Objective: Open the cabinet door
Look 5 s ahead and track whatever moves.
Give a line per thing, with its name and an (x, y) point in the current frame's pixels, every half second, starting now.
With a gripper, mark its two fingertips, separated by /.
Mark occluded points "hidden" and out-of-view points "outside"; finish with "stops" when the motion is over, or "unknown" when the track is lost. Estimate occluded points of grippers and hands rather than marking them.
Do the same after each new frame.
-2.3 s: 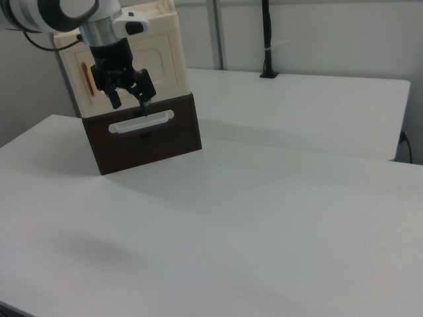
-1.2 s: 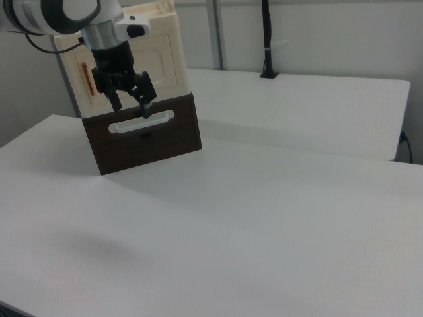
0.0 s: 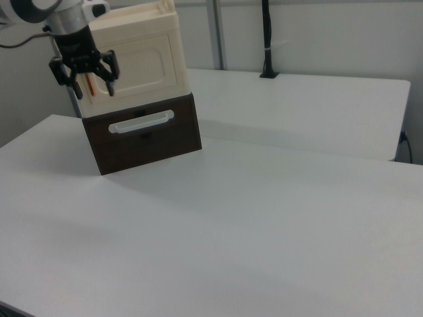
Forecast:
cream cabinet door with orange handle: (129, 69) (129, 69) (129, 69) (129, 69) (129, 69) (129, 69) (129, 69) (131, 71) (135, 73) (138, 76) (141, 77)
gripper: (112, 94)/(83, 98) (98, 78)/(77, 80) (98, 69)/(77, 71) (95, 66)/(76, 68) (92, 66)/(76, 68) (88, 67)/(83, 67) (88, 67)/(83, 68) (90, 73)/(85, 74) (102, 85)/(95, 86) (133, 97)/(109, 97) (156, 90)/(123, 89)

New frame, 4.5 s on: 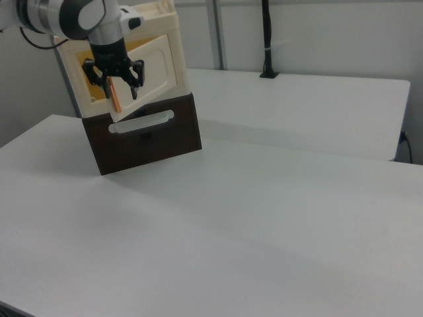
cream cabinet door with orange handle: (139, 76) (142, 77) (142, 78) (143, 78) (146, 78) (155, 78) (164, 78) (173, 78) (182, 75) (191, 73) (189, 74)
gripper: (135, 98)/(111, 97) (157, 90)/(124, 89) (169, 85)/(136, 84) (148, 61)/(116, 57) (130, 67)/(99, 60) (145, 78)/(115, 73) (171, 85)/(141, 80) (203, 81)/(174, 75) (215, 73)/(185, 67) (149, 91)/(118, 85) (141, 112)/(110, 105)

